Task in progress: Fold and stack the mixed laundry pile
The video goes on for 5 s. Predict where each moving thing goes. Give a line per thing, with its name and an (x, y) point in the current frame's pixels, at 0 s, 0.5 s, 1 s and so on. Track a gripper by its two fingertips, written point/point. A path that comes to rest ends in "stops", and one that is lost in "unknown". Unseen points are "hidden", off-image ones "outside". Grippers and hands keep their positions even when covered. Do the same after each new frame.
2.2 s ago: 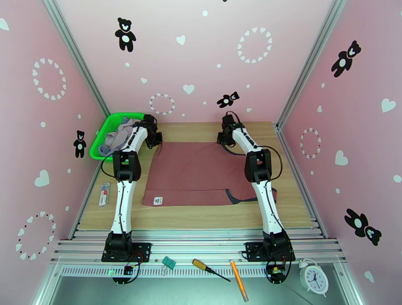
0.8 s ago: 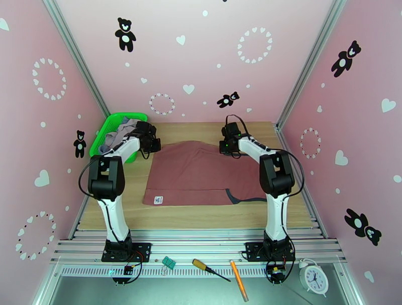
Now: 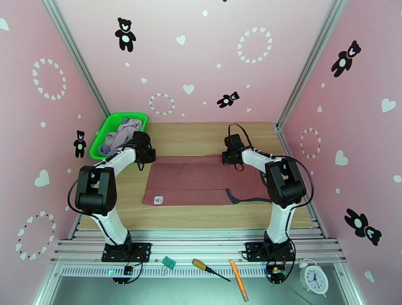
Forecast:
red tank top with navy trim: (207, 179) (207, 179) (208, 179) (208, 179) (209, 180) (210, 180) (212, 179) (217, 173) (224, 166) stops
left gripper: (151, 160)/(153, 161) (153, 162)/(155, 163) (156, 164)/(157, 165) (158, 166)/(159, 168) (153, 167)/(156, 170) (153, 166)/(156, 170) (147, 159)/(151, 163) (141, 159)/(146, 165) (153, 166)/(158, 170) (164, 158)/(167, 163) (163, 159)/(165, 163)
right gripper: (225, 163)/(227, 163) (224, 165)/(226, 165) (222, 167)/(224, 167) (220, 169)/(222, 169) (225, 176)/(228, 174) (232, 175)/(236, 171) (240, 164)/(242, 162) (244, 151)/(246, 150) (247, 148)/(252, 146) (200, 178)/(196, 173) (172, 199)/(168, 195)

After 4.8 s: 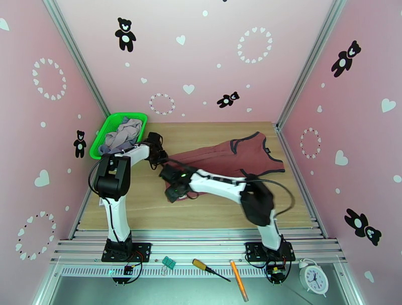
red tank top with navy trim: (224, 165) (224, 165) (228, 164) (231, 164) (234, 163) (234, 163) (234, 163) (234, 163) (232, 163) (227, 167) (222, 172)
left gripper: (163, 158)/(166, 163) (163, 161)/(164, 162) (174, 154)/(175, 155) (184, 147)/(186, 148) (196, 145)/(198, 147) (205, 148)/(208, 150) (206, 146)/(210, 147) (204, 145)/(209, 146) (199, 152)/(202, 153) (194, 151)/(196, 152) (184, 144)/(188, 145)
right gripper: (173, 198)/(169, 193) (169, 199)/(167, 197) (184, 195)/(182, 193) (199, 191)/(197, 189) (212, 188)/(210, 186) (218, 187)/(216, 185) (225, 184)/(221, 181) (229, 180)/(224, 177) (216, 184)/(214, 181) (203, 185)/(201, 183) (201, 174)/(201, 171)

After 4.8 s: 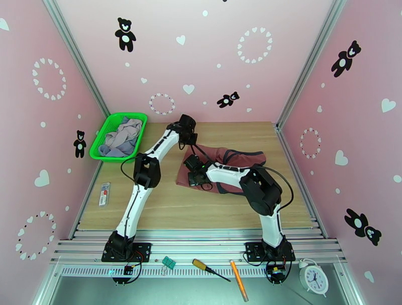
red tank top with navy trim: (222, 172) (222, 172) (218, 172) (215, 172) (212, 172) (212, 172) (212, 172) (212, 172) (212, 172) (210, 172) (206, 174)
left gripper: (192, 143)/(194, 144) (172, 145)/(180, 146) (175, 146)/(181, 147) (178, 146)/(182, 147) (181, 147)/(183, 147) (189, 163)/(193, 161) (198, 186)/(204, 182) (208, 214)/(216, 209) (210, 213)/(215, 210) (207, 211)/(208, 210) (196, 212)/(198, 211)
right gripper: (193, 183)/(192, 181) (212, 161)/(214, 154) (211, 162)/(212, 157) (211, 164)/(211, 160) (210, 166)/(209, 163) (226, 168)/(225, 164) (240, 171)/(241, 164) (247, 171)/(248, 165) (246, 173)/(248, 166) (245, 172)/(246, 165) (240, 176)/(239, 169)

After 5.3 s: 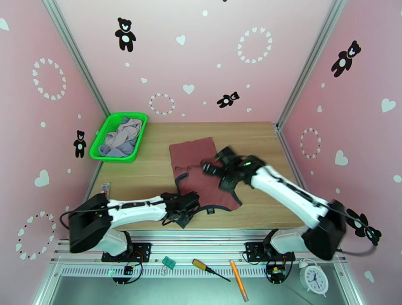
red tank top with navy trim: (201, 176) (199, 177) (199, 177) (198, 171) (197, 164) (196, 160) (195, 159) (195, 159) (195, 158) (195, 158) (197, 149)
left gripper: (184, 217)/(186, 215) (180, 214)/(182, 213) (180, 214)/(182, 213) (178, 189)/(180, 188) (176, 165)/(178, 164) (173, 147)/(176, 147) (170, 141)/(176, 141) (167, 135)/(175, 135) (169, 143)/(177, 144) (175, 162)/(180, 164) (181, 155)/(184, 156)
right gripper: (228, 189)/(223, 184) (239, 215)/(231, 213) (231, 212)/(229, 211) (223, 188)/(221, 187) (216, 163)/(214, 162) (214, 144)/(212, 143) (219, 135)/(218, 131) (224, 125)/(224, 119) (220, 138)/(221, 132) (214, 160)/(215, 156) (212, 156)/(212, 154)

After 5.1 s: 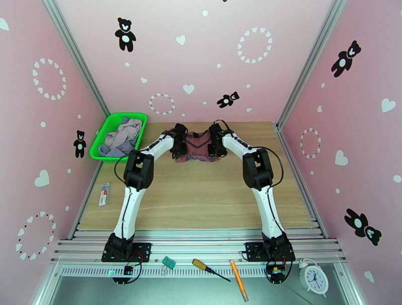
red tank top with navy trim: (197, 147) (198, 136) stops
light mauve-grey garment: (124, 134) (124, 134) (124, 134) (124, 134) (124, 134) (124, 134) (124, 134) (124, 133) (122, 124) (142, 139) (167, 161)
left gripper: (183, 152)/(185, 154) (181, 143)/(184, 144) (177, 132)/(183, 133) (163, 121)/(170, 121) (134, 127)/(142, 125) (123, 130)/(131, 128) (125, 130)/(128, 128) (125, 129)/(127, 128) (112, 105)/(114, 103) (124, 117)/(128, 116) (142, 140)/(148, 139)
right gripper: (211, 154)/(212, 152) (213, 144)/(215, 142) (215, 137)/(219, 135) (216, 139)/(219, 135) (210, 163)/(210, 157) (206, 175)/(205, 169) (205, 178)/(204, 172) (210, 176)/(210, 169) (218, 179)/(218, 171) (212, 189)/(209, 182) (202, 200)/(197, 194)

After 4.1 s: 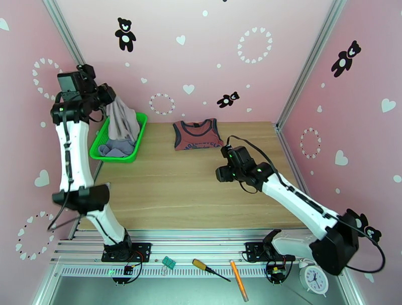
light mauve-grey garment: (122, 121) (147, 143) (172, 165) (197, 188) (197, 188) (201, 185) (207, 182) (213, 179) (215, 179) (212, 169) (202, 161)
left gripper: (109, 99)/(111, 97) (128, 122)/(132, 121) (146, 145)/(152, 144) (165, 168)/(173, 168) (165, 169)/(173, 169) (170, 171)/(178, 171) (177, 174)/(186, 173) (185, 176)/(193, 175) (187, 178)/(194, 177) (178, 158)/(181, 157) (164, 159)/(166, 159)
right gripper: (220, 180)/(219, 172) (210, 191)/(207, 184) (200, 202)/(195, 196) (190, 213)/(183, 208) (190, 212)/(186, 210) (201, 195)/(199, 192) (216, 173)/(215, 170) (231, 151)/(230, 148) (238, 153)/(237, 150) (244, 145)/(243, 142) (244, 152)/(244, 150)

